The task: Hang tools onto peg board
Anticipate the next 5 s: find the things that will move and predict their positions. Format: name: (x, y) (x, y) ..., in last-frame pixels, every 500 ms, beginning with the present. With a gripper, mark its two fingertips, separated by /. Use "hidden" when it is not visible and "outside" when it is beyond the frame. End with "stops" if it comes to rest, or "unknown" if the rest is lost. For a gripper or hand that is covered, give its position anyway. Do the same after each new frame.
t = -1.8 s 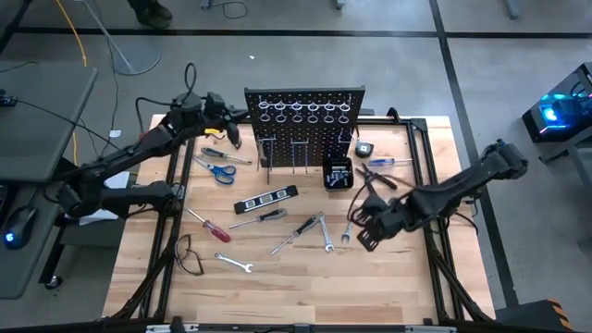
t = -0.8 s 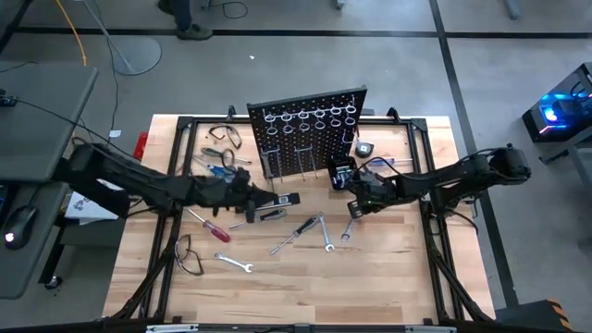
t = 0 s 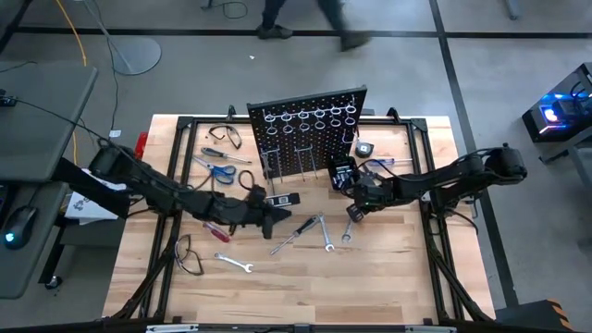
silver combination wrench: (350, 226) (349, 226) (347, 226) (343, 227) (339, 228) (336, 229) (336, 229) (335, 229) stops
robot's left gripper: (293, 214)/(293, 214) (316, 230)/(316, 230) (317, 231)/(317, 231) (316, 227)/(316, 227) (325, 238)/(325, 239) (328, 237)/(332, 248) (322, 220)/(328, 233) (323, 232)/(330, 242) (320, 235)/(325, 242) (322, 241)/(322, 241) (321, 242)/(321, 242)
robot's right gripper: (356, 206)/(356, 206) (353, 208)/(353, 208) (350, 205)/(350, 205) (356, 209)/(356, 209) (349, 220)/(349, 220) (349, 219)/(349, 219) (348, 219)/(348, 219) (346, 218)/(346, 218) stops

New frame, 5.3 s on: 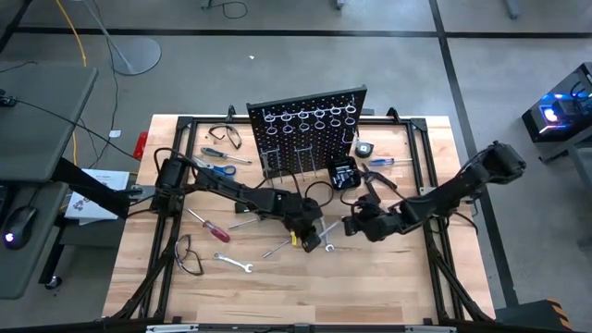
silver combination wrench: (330, 228) (321, 237) (271, 216) (265, 205) (259, 194) (256, 182) (254, 171) (256, 166) (270, 167) stops
silver combination wrench: (326, 232) (326, 232) (326, 232) (326, 232) (326, 232) (326, 232) (326, 232) (326, 232) (326, 232) (328, 244) (330, 258)
robot's left gripper: (316, 242)/(316, 242) (304, 244)/(304, 244) (259, 225)/(259, 225) (244, 215)/(244, 215) (245, 207)/(245, 207) (243, 180)/(245, 182) (244, 192)/(249, 198) (267, 230)/(272, 237) (273, 237)/(278, 242) (274, 235)/(279, 241) (281, 237)/(286, 244)
robot's right gripper: (342, 219)/(342, 219) (351, 219)/(353, 217) (360, 203)/(362, 201) (359, 202)/(362, 201) (359, 202)/(362, 201) (359, 203)/(362, 201) (359, 221)/(361, 219) (334, 225)/(334, 225) (318, 215)/(318, 215) (326, 217)/(326, 217) (340, 244)/(340, 244)

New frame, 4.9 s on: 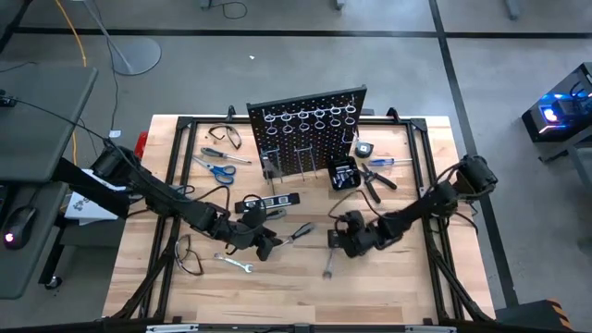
silver combination wrench: (330, 260) (328, 250) (327, 248) (328, 247) (333, 248) (340, 250) (342, 252) stops
black-handled long screwdriver: (289, 240) (289, 240) (289, 240) (294, 247) (296, 251) stops
robot's left gripper: (277, 235)/(282, 242) (308, 252)/(311, 261) (315, 252)/(322, 261) (322, 258)/(329, 262) (325, 265)/(325, 265) (318, 263)/(318, 263) stops
robot's right gripper: (338, 243)/(338, 243) (337, 236)/(337, 236) (337, 233)/(337, 233) (335, 232)/(335, 232) (331, 234)/(331, 234) (333, 233)/(333, 233) (333, 227)/(333, 227) (333, 231)/(333, 231) (338, 235)/(338, 235) (337, 234)/(337, 234) (344, 235)/(344, 235)

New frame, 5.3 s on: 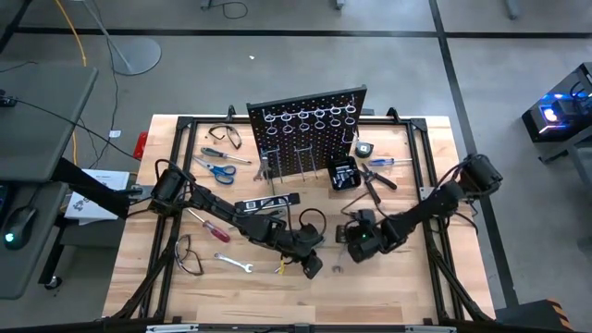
silver combination wrench: (341, 255) (335, 249) (331, 245) (333, 247) (339, 253) (338, 251) (335, 247) (333, 244) (331, 244) stops
black-handled long screwdriver: (298, 254) (298, 254) (298, 255) (301, 258) (307, 268) (296, 268) (282, 264) (270, 262) stops
robot's left gripper: (321, 262)/(321, 262) (322, 257)/(323, 259) (326, 255)/(332, 262) (329, 257)/(335, 262) (335, 270)/(335, 270) (305, 252)/(305, 252) (292, 229)/(292, 229) (293, 220)/(293, 220) (295, 231)/(295, 231) (295, 248)/(295, 248) (293, 251)/(293, 251)
robot's right gripper: (348, 237)/(348, 237) (339, 231)/(339, 231) (337, 232)/(337, 232) (334, 233)/(334, 233) (329, 233)/(329, 233) (338, 239)/(338, 239) (340, 235)/(340, 235) (334, 238)/(334, 238) (346, 260)/(346, 260) (323, 263)/(323, 263) (337, 221)/(337, 221)

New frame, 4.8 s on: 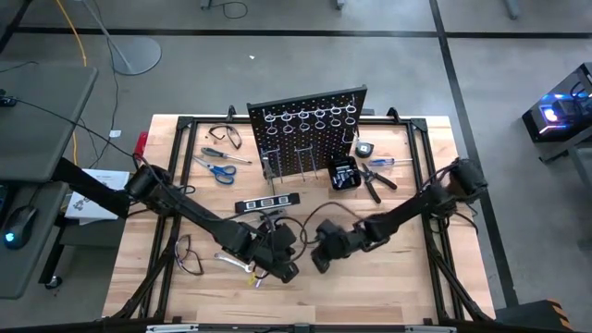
silver combination wrench: (327, 243) (326, 243) (326, 242) (326, 247) (325, 247) (318, 248) (319, 247) (320, 247) (322, 249) (327, 253) (327, 264)
robot's left gripper: (294, 251)/(294, 251) (302, 255)/(302, 255) (307, 256)/(307, 256) (308, 254)/(308, 254) (309, 249)/(310, 249) (303, 262)/(308, 266) (305, 260)/(315, 265) (316, 266)/(326, 270) (328, 267)/(328, 268) (327, 269)/(327, 269) (324, 272)/(324, 272)
robot's right gripper: (312, 252)/(312, 252) (336, 222)/(336, 222) (335, 225)/(335, 225) (332, 227)/(332, 227) (336, 230)/(336, 230) (333, 234)/(333, 234) (332, 234)/(332, 234) (330, 235)/(330, 235) (329, 234)/(329, 234) stops

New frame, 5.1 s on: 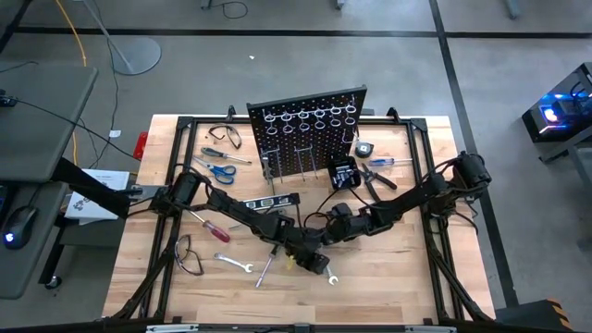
silver combination wrench: (327, 266) (327, 266) (327, 266) (326, 263) (323, 253) (321, 243) (320, 244) (322, 245) (315, 240) stops
robot's left gripper: (321, 272)/(321, 272) (310, 260)/(310, 260) (307, 270)/(307, 270) (307, 270)/(307, 270) (306, 251)/(306, 252) (309, 244)/(317, 251) (310, 249)/(320, 256) (310, 258)/(319, 264) (307, 251)/(313, 257) (310, 256)/(310, 256) (294, 247)/(294, 247)
robot's right gripper: (326, 236)/(326, 236) (319, 246)/(319, 246) (317, 246)/(317, 246) (321, 240)/(321, 240) (327, 233)/(327, 233) (325, 232)/(325, 232) (323, 234)/(323, 234) (322, 234)/(322, 234) (316, 229)/(316, 229) (314, 228)/(314, 228) (322, 230)/(322, 230)

